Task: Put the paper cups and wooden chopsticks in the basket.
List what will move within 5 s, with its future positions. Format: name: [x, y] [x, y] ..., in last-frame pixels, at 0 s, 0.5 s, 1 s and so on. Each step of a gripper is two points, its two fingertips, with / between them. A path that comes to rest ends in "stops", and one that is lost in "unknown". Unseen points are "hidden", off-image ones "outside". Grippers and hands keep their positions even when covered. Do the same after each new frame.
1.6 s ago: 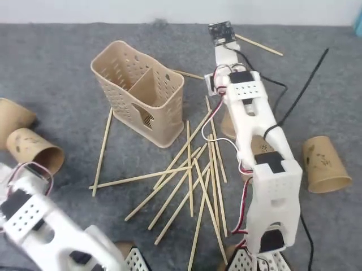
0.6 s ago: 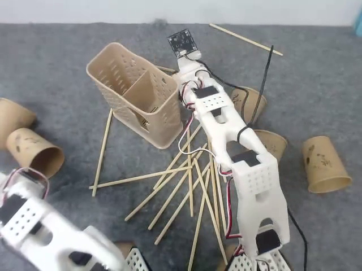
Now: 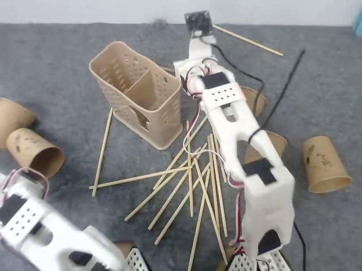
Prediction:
beige plastic basket: [137, 95] [138, 95] [138, 95] [128, 86] [112, 76] [109, 73] stops
wooden chopstick: [102, 152] [102, 152] [102, 152] [96, 151] [90, 151] stops
right gripper: [193, 69]/[197, 69] [192, 97]/[197, 96] [192, 124]/[196, 122] [181, 116]/[185, 114] [169, 98]/[174, 97] [173, 90]/[178, 89] [177, 85]/[182, 84] [180, 81]/[184, 79] [191, 74]/[197, 73] [182, 75]/[193, 75] [181, 73]/[194, 73]

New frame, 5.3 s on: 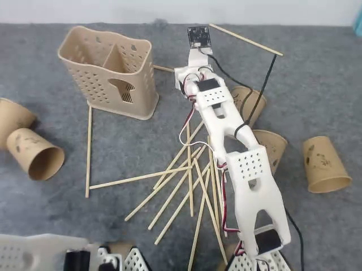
wooden chopstick: [167, 69] [168, 65] [169, 66] [169, 69] [176, 71] [198, 73] [248, 85] [287, 90] [291, 76] [293, 61] [293, 65]
left gripper: outside outside outside outside outside outside outside [21, 149]/[16, 152] [69, 160]/[65, 162] [70, 161]/[65, 163] [74, 160]/[69, 162]
right gripper: [184, 71]/[195, 72] [188, 74]/[193, 74] [184, 82]/[188, 81] [182, 90]/[185, 87] [187, 90]/[191, 88] [207, 94]/[211, 92] [258, 111]/[262, 109] [295, 115]/[298, 113] [293, 81]/[296, 79] [298, 72]/[301, 70] [296, 74]/[299, 72]

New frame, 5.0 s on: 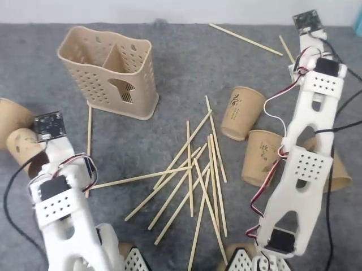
wooden chopstick: [295, 64] [271, 73] [272, 77] [266, 75] [260, 72] [255, 70] [247, 79] [264, 76] [266, 78] stops
wooden chopstick: [246, 40] [243, 45] [240, 47] stops
right gripper: [298, 73]/[301, 72] [275, 84]/[279, 81] [275, 83]/[278, 80] [270, 82]/[273, 79] [264, 80]/[267, 78] [259, 79]/[262, 77] [252, 86]/[255, 84] [256, 68]/[266, 62] [261, 70]/[272, 63] [267, 76]/[279, 68] [276, 98]/[283, 93]

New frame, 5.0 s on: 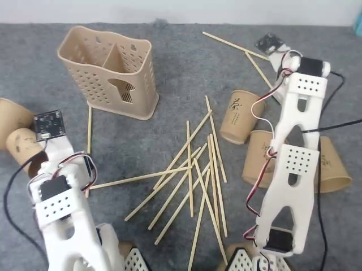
wooden chopstick: [267, 81] [263, 83] [259, 86] [280, 68] [272, 59] [274, 71] [287, 77] [291, 79] [293, 80] [295, 86] [286, 92]
right gripper: [276, 98]/[283, 93] [276, 104]/[281, 100] [276, 110]/[279, 107] [291, 93]/[295, 91] [289, 90]/[292, 88] [291, 100]/[294, 98] [301, 103]/[304, 101] [304, 105]/[307, 103] [306, 106]/[309, 104] [306, 111]/[309, 109] [297, 116]/[301, 114]

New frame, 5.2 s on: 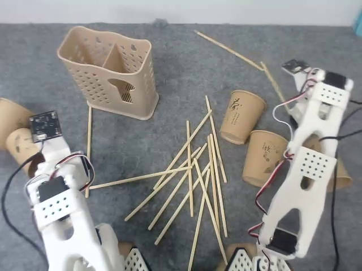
wooden chopstick: [279, 93] [260, 91] [243, 68] [244, 73] [236, 87] [222, 88] [216, 78] [205, 88] [196, 84] [203, 69] [202, 84]
wooden chopstick: [229, 50] [216, 53] [216, 53] [211, 56] [195, 64] [178, 73] [178, 73] [172, 77] [165, 83] stops
brown paper cup: [242, 116] [242, 116] [242, 116] [242, 116] [239, 117] [234, 119] [231, 123] [232, 132] stops
right gripper: [292, 117]/[295, 115] [278, 114]/[281, 112] [265, 93]/[268, 90] [267, 96]/[270, 93] [263, 104]/[265, 100] [254, 100]/[255, 96] [246, 94]/[248, 91] [235, 103]/[237, 100] [229, 100]/[230, 97] [234, 91]/[236, 88] [226, 103]/[229, 100]

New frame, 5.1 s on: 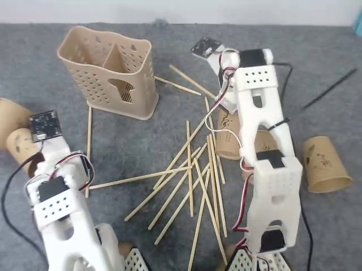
wooden chopstick: [202, 89] [191, 100] [198, 99] [205, 97] [210, 95] hidden hidden [195, 148] [225, 160] stops
brown paper cup: [232, 132] [232, 133] [239, 134] [246, 135] [253, 136] stops
brown paper cup: [264, 158] [264, 158] [271, 161] [278, 164] [283, 167] stops
left gripper: [71, 160]/[66, 161] [71, 160]/[66, 161] [68, 161]/[64, 162] [66, 161]/[62, 163] [64, 162]/[60, 164] [62, 163]/[58, 165] [61, 164]/[56, 166] [61, 164]/[56, 166] [61, 164]/[56, 166] [59, 155]/[54, 156] [90, 134]/[85, 135]
right gripper: [224, 107]/[227, 103] [214, 114]/[216, 111] [218, 114]/[221, 110] [222, 113]/[225, 110] [223, 117]/[225, 114] [207, 138]/[210, 135] [192, 159]/[195, 156] [211, 169]/[216, 165] [218, 192]/[232, 180] [263, 190]/[277, 185] [281, 195]/[291, 193]

